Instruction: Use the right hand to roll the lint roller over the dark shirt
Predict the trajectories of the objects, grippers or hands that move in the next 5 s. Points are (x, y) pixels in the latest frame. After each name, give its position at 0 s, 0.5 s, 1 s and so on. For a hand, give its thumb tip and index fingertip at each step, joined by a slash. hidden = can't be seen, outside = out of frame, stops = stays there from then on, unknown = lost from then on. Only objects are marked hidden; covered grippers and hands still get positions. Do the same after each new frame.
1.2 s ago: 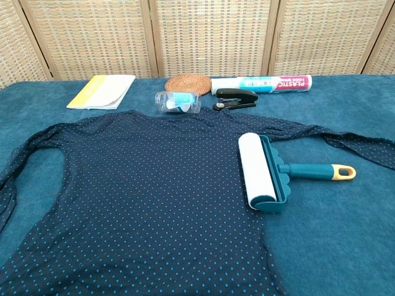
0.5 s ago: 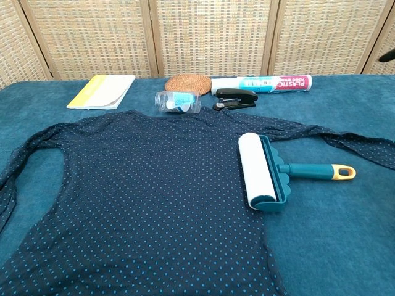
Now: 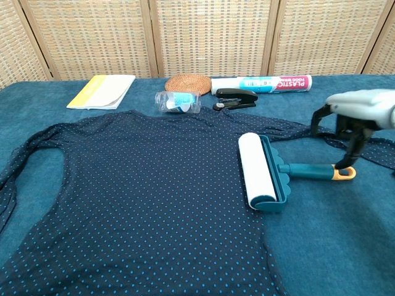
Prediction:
teal lint roller: (279, 172) (279, 172) (279, 172) (277, 166) (261, 136) (251, 124) (238, 131) (212, 157) (186, 194) (198, 187) (235, 151)
right robot hand: (337, 167)/(314, 135) (307, 175)/(294, 152) (308, 181)/(296, 161) (310, 174)/(298, 155) (295, 131)/(284, 117) (281, 108)/(268, 99) (264, 109)/(251, 103) (237, 134)/(223, 129) (210, 167)/(196, 162) (221, 158)/(207, 154) (259, 128)/(245, 122)

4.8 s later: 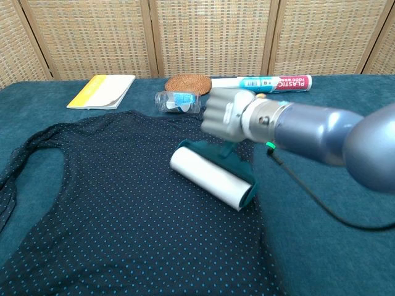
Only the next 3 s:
teal lint roller: (219, 164) (258, 133) (216, 162) (195, 197) (201, 191) (243, 151) (258, 139)
right robot hand: (241, 137)/(227, 132) (287, 114)/(271, 106) (238, 141)/(224, 136) (217, 172)/(202, 168) (222, 168)/(208, 163) (266, 132)/(252, 126) (289, 119)/(273, 111)

